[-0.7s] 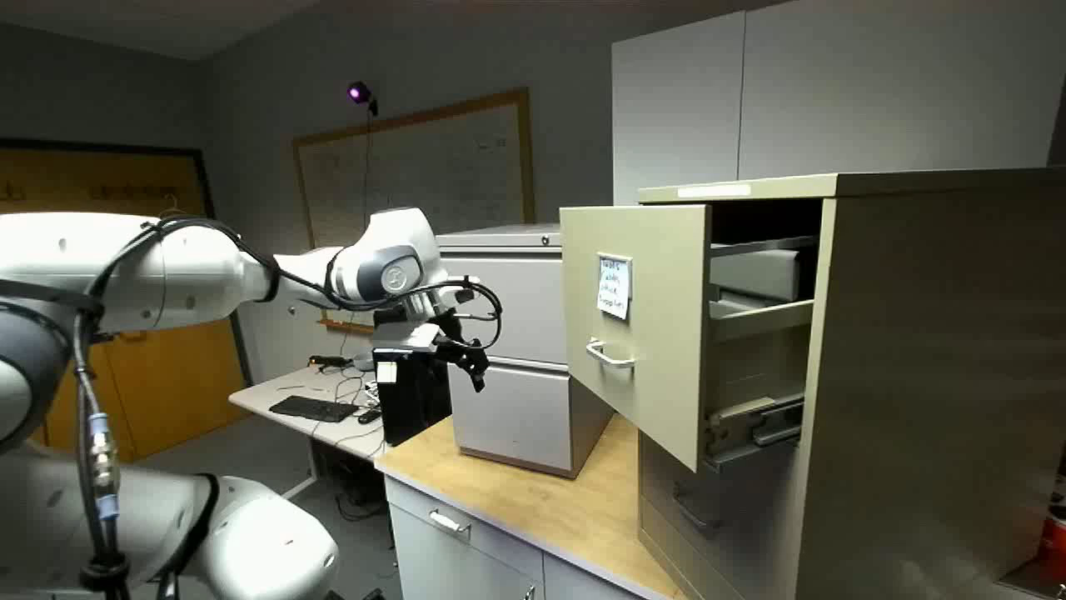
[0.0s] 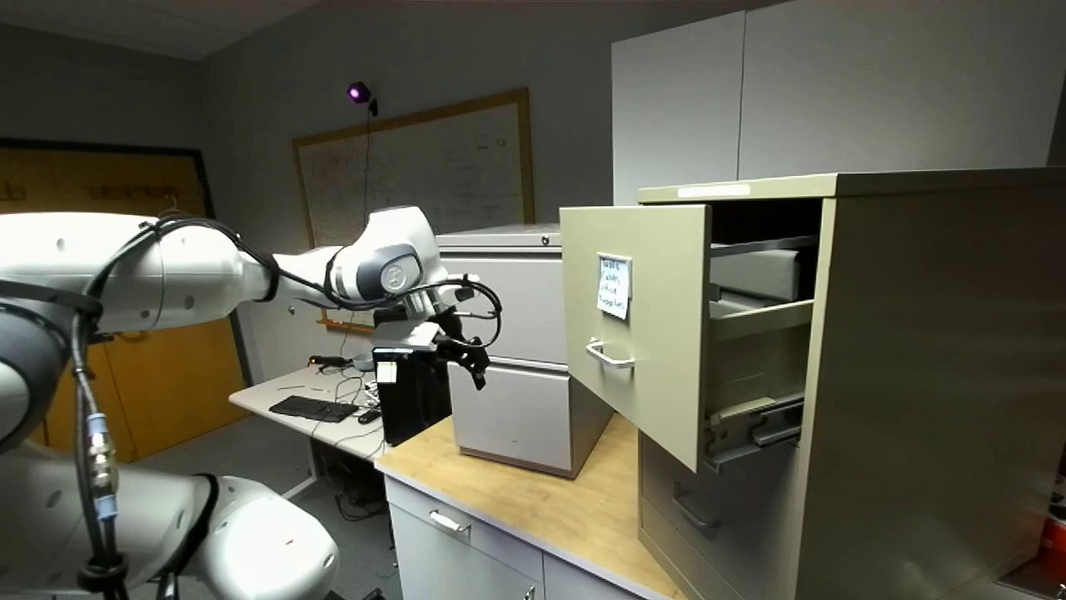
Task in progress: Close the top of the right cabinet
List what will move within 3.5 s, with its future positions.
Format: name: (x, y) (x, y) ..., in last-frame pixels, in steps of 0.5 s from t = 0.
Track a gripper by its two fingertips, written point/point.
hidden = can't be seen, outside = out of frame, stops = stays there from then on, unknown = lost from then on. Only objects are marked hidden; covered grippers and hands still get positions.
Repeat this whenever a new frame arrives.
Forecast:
beige metal drawer with paper label: (681, 325) (681, 325) (681, 325) (681, 325) (681, 325) (691, 322) (707, 317) (723, 313)
gripper: (479, 386)/(445, 381) (492, 362)/(470, 361) (523, 340)/(520, 340) (561, 320)/(561, 320) (570, 293)/(570, 293) (584, 290)/(584, 290) (615, 286)/(615, 286) (639, 283)/(639, 283)

